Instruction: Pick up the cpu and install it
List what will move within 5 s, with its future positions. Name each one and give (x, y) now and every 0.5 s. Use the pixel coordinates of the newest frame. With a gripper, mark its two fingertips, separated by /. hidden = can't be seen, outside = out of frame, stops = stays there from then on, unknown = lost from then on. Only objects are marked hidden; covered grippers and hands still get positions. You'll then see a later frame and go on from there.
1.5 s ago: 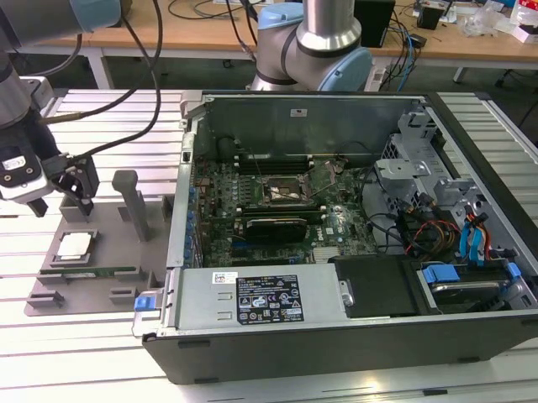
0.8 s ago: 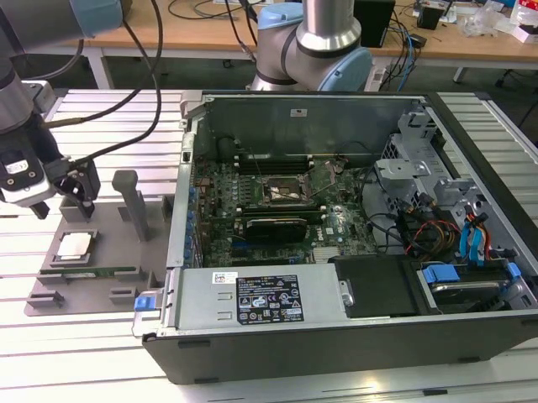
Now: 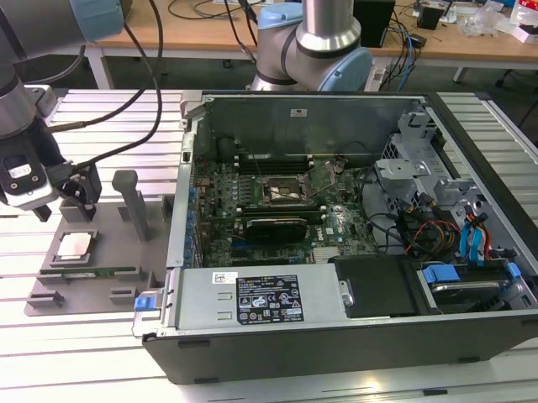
gripper: (101, 224)/(63, 226) (102, 226)/(64, 228) (103, 228)/(65, 230) (102, 233)/(64, 235) (101, 237)/(63, 238) (101, 238)/(63, 239) (101, 240)/(63, 241) (102, 242)/(64, 244) (104, 245)/(66, 246) (105, 245)/(67, 249) (107, 248)/(69, 252)

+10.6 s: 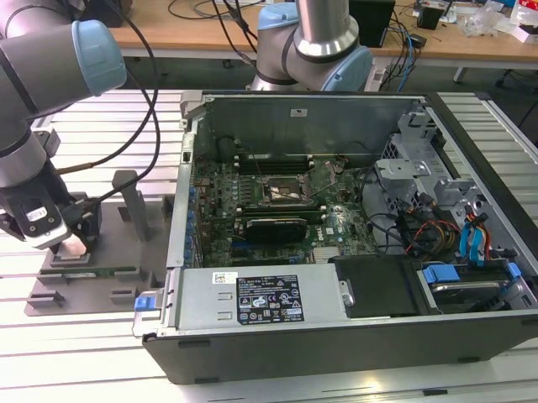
square silver CPU: (72, 245) (72, 245) (72, 245) (72, 245) (71, 243) (69, 241) (66, 238) (64, 235) (62, 232) (60, 230) (58, 227)
gripper: (101, 251)/(74, 254) (101, 252)/(74, 254) (101, 252)/(74, 254) (101, 252)/(74, 255) (100, 250)/(72, 253) (99, 248)/(71, 251) (97, 246)/(69, 248) (96, 243)/(67, 246) (94, 241)/(65, 244) (93, 239)/(64, 242) (91, 236)/(62, 239)

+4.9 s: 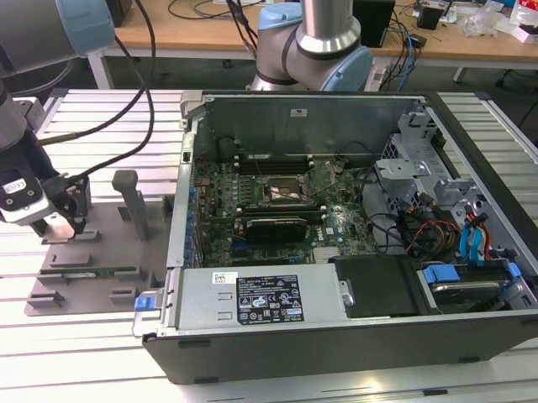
square silver CPU: (58, 228) (56, 225) (55, 222) (53, 219) (51, 216) (49, 213) (47, 211) (45, 208) (43, 205) (41, 202) (39, 200)
gripper: (92, 237)/(62, 240) (90, 234)/(61, 237) (90, 233)/(60, 236) (90, 232)/(60, 235) (87, 227)/(57, 230) (85, 224)/(54, 227) (84, 222)/(53, 225) (83, 220)/(51, 223) (81, 217)/(49, 220) (79, 215)/(47, 217) (78, 212)/(46, 215)

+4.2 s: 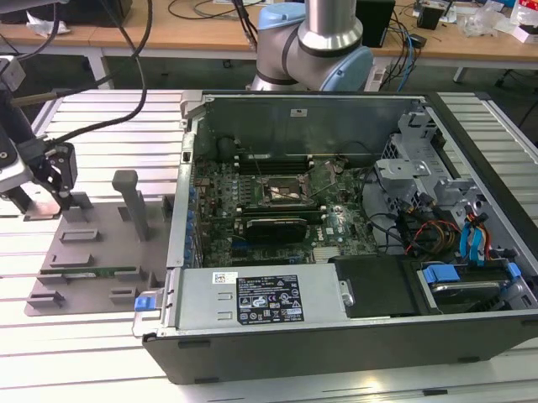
square silver CPU: (42, 204) (40, 201) (38, 199) (36, 196) (34, 193) (31, 190) (29, 187) (27, 183) (24, 179) (22, 175) (20, 170)
gripper: (80, 216)/(48, 219) (79, 214)/(47, 217) (78, 212)/(45, 215) (76, 209)/(44, 212) (74, 206)/(41, 209) (73, 204)/(39, 207) (71, 201)/(37, 204) (69, 198)/(35, 201) (67, 195)/(33, 198) (66, 192)/(31, 195) (63, 188)/(28, 191)

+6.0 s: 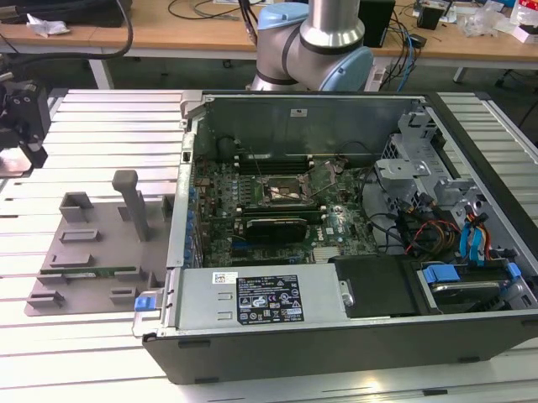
square silver CPU: (14, 161) (11, 153) (7, 141) (3, 125) (4, 124) (16, 125) (30, 125) (47, 125) (63, 125) (79, 125) (87, 125)
gripper: (57, 179)/(21, 182) (57, 172)/(20, 175) (54, 159)/(17, 162) (50, 149)/(12, 151) (50, 148)/(13, 150) (61, 148)/(24, 150) (76, 147)/(39, 150) (92, 147)/(55, 150) (105, 147)/(68, 149) (119, 146)/(82, 149) (129, 146)/(93, 149)

